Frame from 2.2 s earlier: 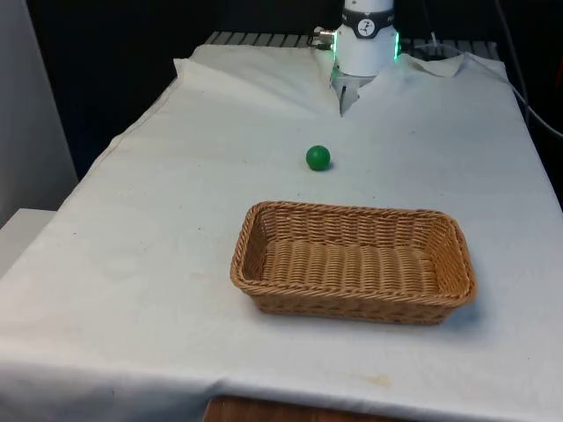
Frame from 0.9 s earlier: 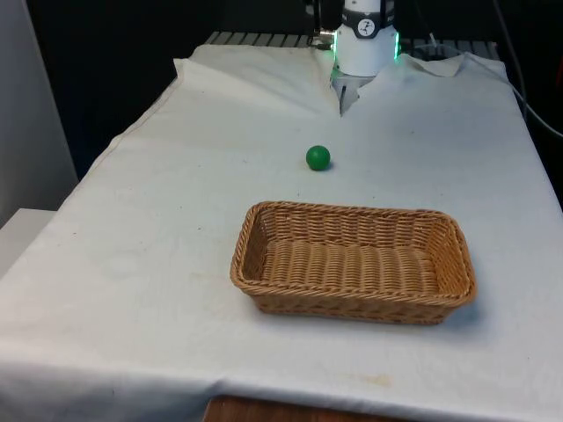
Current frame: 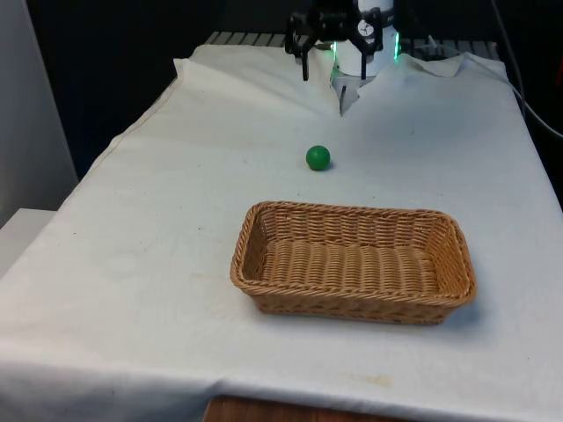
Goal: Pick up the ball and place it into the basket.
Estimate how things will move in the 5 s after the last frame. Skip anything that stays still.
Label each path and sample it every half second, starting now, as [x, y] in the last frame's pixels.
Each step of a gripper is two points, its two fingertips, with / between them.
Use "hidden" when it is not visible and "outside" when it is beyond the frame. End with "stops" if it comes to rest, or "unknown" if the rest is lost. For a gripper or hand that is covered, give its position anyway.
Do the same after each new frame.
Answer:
green ball: [318, 158] [318, 158] [318, 158] [318, 158] [318, 158] [318, 158] [318, 153] [320, 139] [322, 125] [325, 106] [326, 87]
black two-finger gripper: [305, 79]/[363, 78] [305, 103]/[360, 103] [302, 123]/[356, 125] [298, 139]/[350, 144] [293, 149]/[344, 155] [295, 156]/[337, 161] [303, 155]/[331, 159] [305, 143]/[335, 145] [307, 130]/[338, 131] [308, 111]/[341, 111] [309, 93]/[343, 92]

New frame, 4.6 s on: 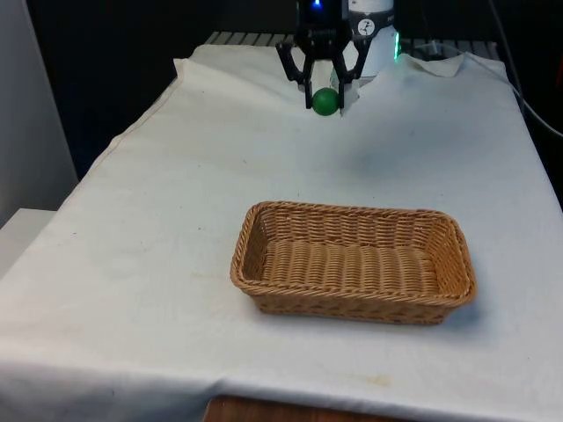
green ball: [325, 102] [326, 84] [331, 97] [336, 116] [345, 155] [347, 194] [346, 224] [340, 234] [331, 237] stops
black two-finger gripper: [309, 107]/[341, 107] [309, 90]/[344, 89] [312, 104]/[349, 103] [316, 123]/[355, 123] [325, 162]/[364, 163] [326, 200]/[366, 202] [326, 230]/[365, 232] [323, 232]/[370, 233] [319, 219]/[379, 221] [317, 200]/[389, 202] [325, 156]/[398, 155]

